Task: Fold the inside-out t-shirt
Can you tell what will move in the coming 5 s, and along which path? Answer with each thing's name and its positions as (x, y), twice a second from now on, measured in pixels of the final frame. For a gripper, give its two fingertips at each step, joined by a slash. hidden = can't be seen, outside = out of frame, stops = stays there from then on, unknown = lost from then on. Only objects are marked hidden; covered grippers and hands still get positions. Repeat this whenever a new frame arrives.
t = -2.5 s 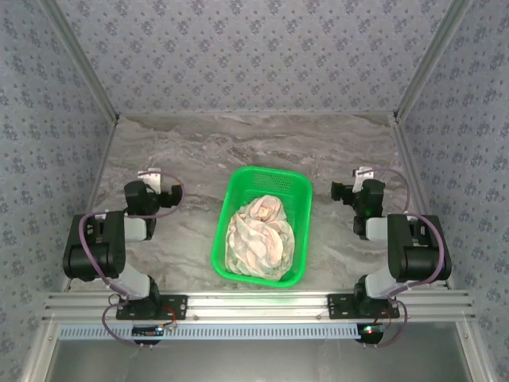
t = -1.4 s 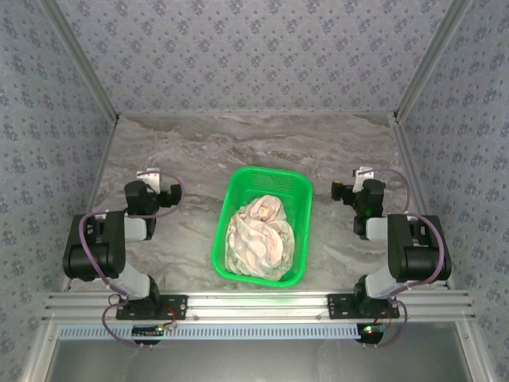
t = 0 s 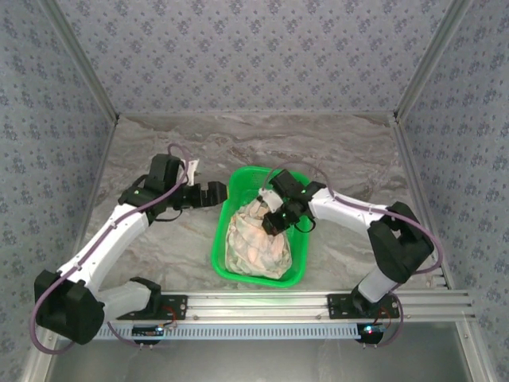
peach t-shirt: (258, 240) (263, 223) (268, 206) (253, 177) (228, 150) (223, 161) (219, 172) (213, 179) (212, 182) (217, 189) (222, 198)
green plastic basket: (262, 226) (262, 226) (262, 226) (262, 226) (270, 222) (307, 199) (343, 177) (349, 172) (371, 160) (379, 149) (383, 140)
robot's left gripper: (205, 197)/(226, 194) (244, 192)/(262, 209) (256, 184)/(271, 202) (250, 177)/(251, 178) (213, 142)/(214, 142) (205, 152)/(206, 153) (207, 165)/(208, 165) (202, 171)/(204, 172) (201, 175)/(202, 176) (204, 177)/(205, 177) (206, 185)/(207, 185)
robot's right gripper: (266, 230)/(266, 230) (254, 182)/(254, 182) (261, 180)/(262, 180) (290, 171)/(310, 172) (302, 220)/(314, 223) (339, 182)/(345, 183) (372, 157)/(388, 158) (297, 180)/(317, 181) (331, 190)/(336, 189) (356, 171)/(360, 170) (356, 157)/(368, 154)

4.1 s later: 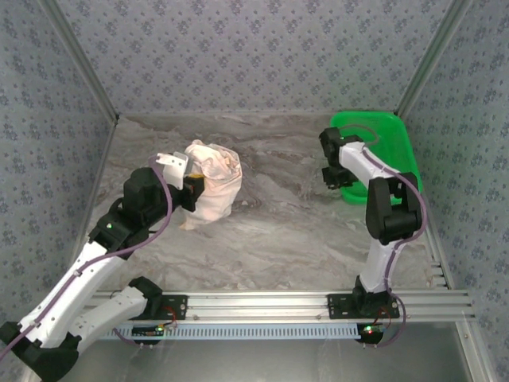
peach t-shirt: (212, 182) (218, 191) (223, 199) (227, 210) (227, 218) (234, 214) (252, 210) (262, 208) (265, 206) stops
green plastic basket: (376, 157) (380, 147) (384, 138) (387, 132) stops
robot's left gripper: (202, 175)/(203, 176) (204, 179)/(206, 179) (208, 186)/(210, 186) (210, 191)/(234, 196) (195, 219)/(214, 215) (195, 198)/(198, 197) (212, 216)/(227, 214) (213, 219)/(213, 219) (208, 192)/(223, 192) (217, 229)/(229, 230) (203, 201)/(203, 201)
robot's right gripper: (339, 187)/(344, 186) (355, 165)/(359, 164) (352, 158)/(366, 154) (299, 173)/(317, 171) (242, 226)/(252, 221) (284, 182)/(287, 182) (283, 203)/(301, 200) (294, 178)/(294, 178) (341, 176)/(357, 180) (308, 170)/(325, 171) (309, 162)/(310, 162)

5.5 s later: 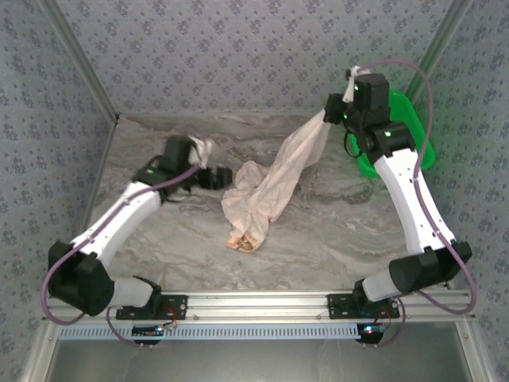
peach t-shirt: (273, 183) (287, 188) (287, 188) (283, 185) (265, 166) (243, 147) (265, 172) (252, 126) (243, 127) (251, 178) (252, 183)
robot's left gripper: (211, 174)/(230, 175) (241, 227)/(258, 233) (242, 235)/(242, 235) (232, 220)/(232, 220) (191, 144)/(191, 144) (159, 129)/(159, 129) (175, 114)/(175, 114) (177, 58)/(177, 58) (213, 141)/(213, 141) (202, 193)/(223, 199) (182, 197)/(197, 192)
robot's right gripper: (330, 101)/(333, 102) (322, 175)/(335, 178) (301, 171)/(318, 172) (310, 172)/(311, 172) (315, 117)/(316, 117) (327, 116)/(328, 116) (344, 111)/(344, 111) (323, 64)/(324, 64) (314, 135)/(314, 135) (310, 207)/(325, 211) (315, 200)/(329, 205)

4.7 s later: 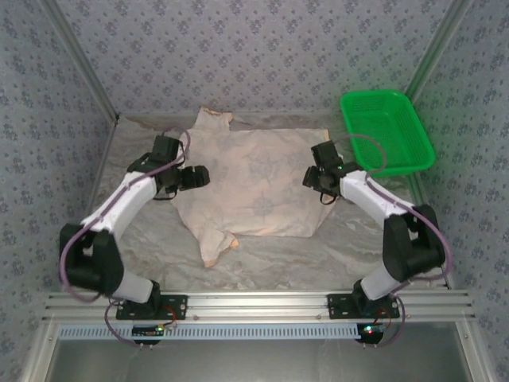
peach t-shirt: (251, 181) (252, 184) (250, 186) (246, 189) (237, 195) (242, 195) (250, 194) (256, 193) stops
robot's left gripper: (184, 185)/(205, 180) (178, 195)/(190, 191) (160, 175)/(171, 169) (188, 185)/(198, 181) (198, 156)/(209, 154) (189, 175)/(203, 172) (186, 171)/(199, 167) (218, 155)/(235, 154) (192, 197)/(209, 193) (208, 243)/(219, 241) (207, 250)/(207, 250)
robot's right gripper: (310, 181)/(325, 186) (318, 205)/(329, 210) (319, 214)/(332, 218) (320, 217)/(325, 218) (251, 258)/(260, 256) (281, 203)/(293, 203) (292, 221)/(301, 222) (281, 225)/(296, 224) (248, 262)/(249, 247) (246, 245)/(246, 244) (249, 241)/(250, 239)

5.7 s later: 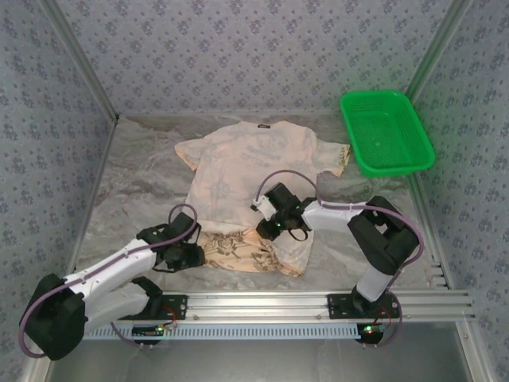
robot's left gripper: (190, 263)/(200, 261) (196, 237)/(208, 235) (204, 215)/(212, 211) (205, 216)/(214, 212) (206, 238)/(218, 237) (211, 234)/(211, 234) (202, 244)/(213, 245) (198, 248)/(198, 248) (171, 259)/(186, 252) (188, 238)/(203, 237) (202, 235)/(202, 235)
robot's right gripper: (259, 232)/(262, 229) (241, 241)/(244, 231) (221, 240)/(223, 230) (226, 216)/(226, 215) (233, 205)/(233, 205) (232, 205)/(232, 205) (232, 205)/(232, 204) (233, 206)/(233, 205) (223, 215)/(223, 214) (226, 222)/(233, 214) (240, 228)/(244, 224)

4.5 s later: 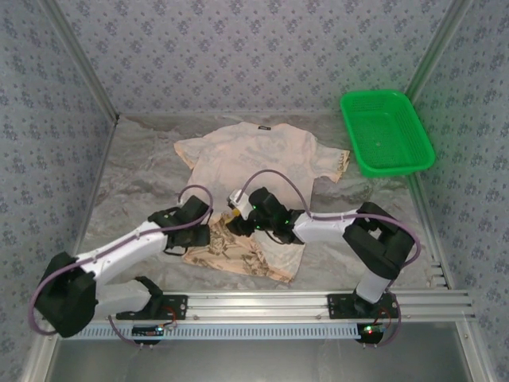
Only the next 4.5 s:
peach t-shirt: (251, 196) (251, 196) (246, 200) (244, 200) (245, 199) (248, 195) (253, 192) (257, 188) (259, 187) (259, 184)
robot's left gripper: (188, 237)/(204, 236) (202, 235)/(202, 235) (192, 236)/(193, 236) (201, 219)/(219, 222) (230, 205)/(241, 221) (248, 199)/(248, 200) (246, 195)/(246, 195) (232, 190)/(233, 190) (243, 195)/(244, 195) (247, 184)/(247, 184)
robot's right gripper: (227, 223)/(233, 214) (240, 228)/(245, 224) (245, 231)/(245, 230) (245, 219)/(245, 218) (253, 213)/(254, 213) (258, 206)/(265, 201) (228, 253)/(232, 241) (250, 233)/(257, 228) (272, 226)/(282, 218) (255, 221)/(272, 216)

